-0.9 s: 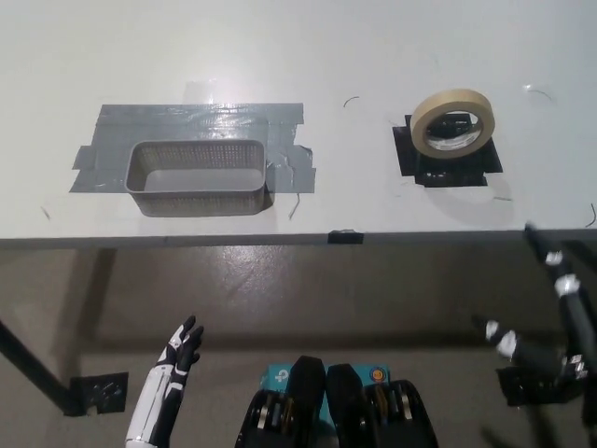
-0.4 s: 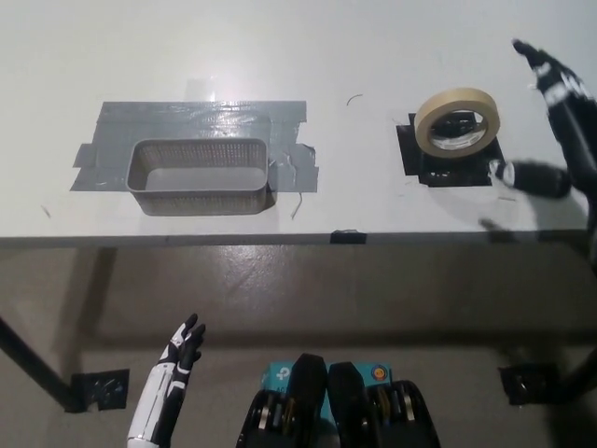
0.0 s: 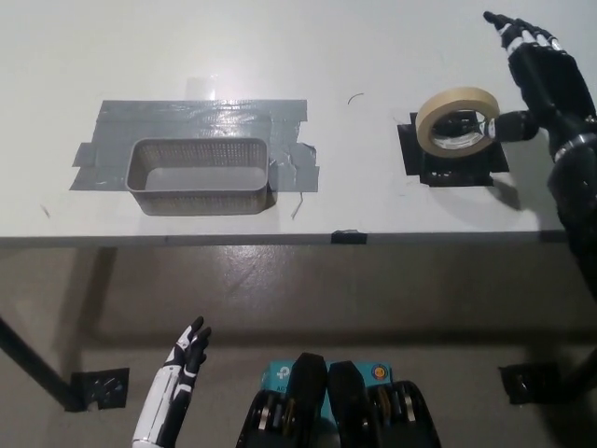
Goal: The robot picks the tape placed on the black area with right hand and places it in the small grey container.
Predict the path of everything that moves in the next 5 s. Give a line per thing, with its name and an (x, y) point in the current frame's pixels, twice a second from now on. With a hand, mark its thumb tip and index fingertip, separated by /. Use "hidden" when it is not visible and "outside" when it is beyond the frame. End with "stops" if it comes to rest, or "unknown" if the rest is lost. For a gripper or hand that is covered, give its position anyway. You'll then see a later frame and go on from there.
beige masking tape roll: (458, 122) (458, 122) (458, 122) (455, 123) (455, 132) (439, 93) (315, 69) (209, 117) (217, 160) (222, 170) (217, 157)
left robot hand: (204, 356)/(201, 317) (207, 350)/(207, 318) (207, 351)/(208, 317) (207, 353)/(206, 318) (207, 357)/(206, 321) (204, 357)/(202, 321) (209, 362)/(207, 326) (222, 369)/(219, 330) (240, 380)/(235, 337) (249, 379)/(242, 333) (250, 374)/(243, 328)
right robot hand: (475, 128)/(485, 14) (464, 132)/(456, 35) (438, 138)/(434, 49) (441, 131)/(437, 72) (442, 138)/(433, 99) (436, 97)/(425, 54) (313, 74)/(298, 29) (207, 119)/(187, 71) (218, 157)/(194, 87) (224, 175)/(232, 100) (254, 151)/(278, 84)

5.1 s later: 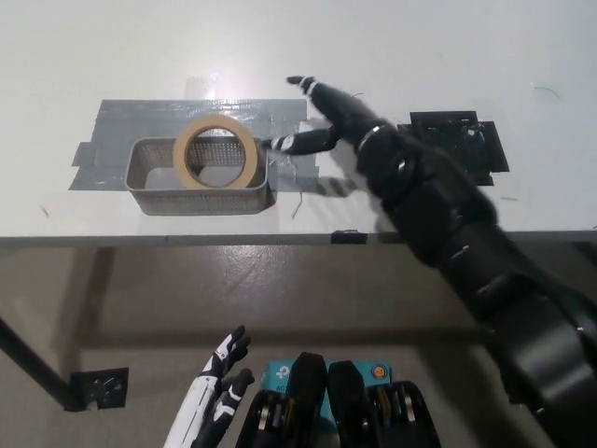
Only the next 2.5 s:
left robot hand: (250, 372)/(243, 327) (237, 365)/(238, 326) (230, 362)/(232, 325) (219, 344)/(218, 307) (203, 338)/(197, 300) (195, 346)/(188, 308)
right robot hand: (261, 144)/(287, 79) (318, 99)/(345, 44) (405, 228)/(431, 162) (451, 331)/(473, 258) (447, 351)/(471, 280) (438, 362)/(464, 292)

